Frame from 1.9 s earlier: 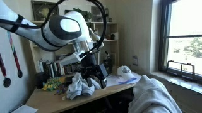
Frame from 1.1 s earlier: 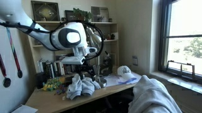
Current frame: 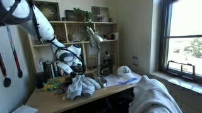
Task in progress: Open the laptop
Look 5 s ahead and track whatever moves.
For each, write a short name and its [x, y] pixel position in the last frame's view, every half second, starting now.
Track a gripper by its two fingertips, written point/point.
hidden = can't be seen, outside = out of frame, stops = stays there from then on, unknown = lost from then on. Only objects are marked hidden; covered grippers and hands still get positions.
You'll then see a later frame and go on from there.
gripper: [71, 79]/[65, 74] [70, 81]/[65, 75] [67, 82]/[64, 75] [67, 83]/[64, 76] [68, 83]/[65, 76] [69, 85]/[66, 78] [68, 84]/[65, 77] [68, 83]/[66, 76] [69, 82]/[67, 75] [69, 82]/[66, 75] [69, 81]/[66, 74]

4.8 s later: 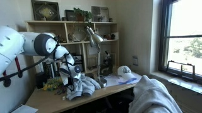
black laptop: [80, 78] [80, 78] [80, 77] [80, 76] [80, 75] [80, 74] stops
gripper: [69, 81]/[66, 74] [69, 80]/[66, 74] [68, 79]/[65, 72] [68, 73]/[65, 67] [68, 69]/[65, 64] [68, 68]/[64, 62] [68, 66]/[64, 61] [68, 65]/[64, 60] [67, 66]/[63, 61] [67, 65]/[63, 60] [67, 64]/[62, 59]

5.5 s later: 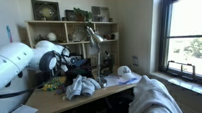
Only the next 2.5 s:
gripper: [66, 64]/[62, 59] [67, 63]/[62, 58] [72, 63]/[67, 58] [75, 68]/[69, 63] [75, 72]/[68, 68] unknown

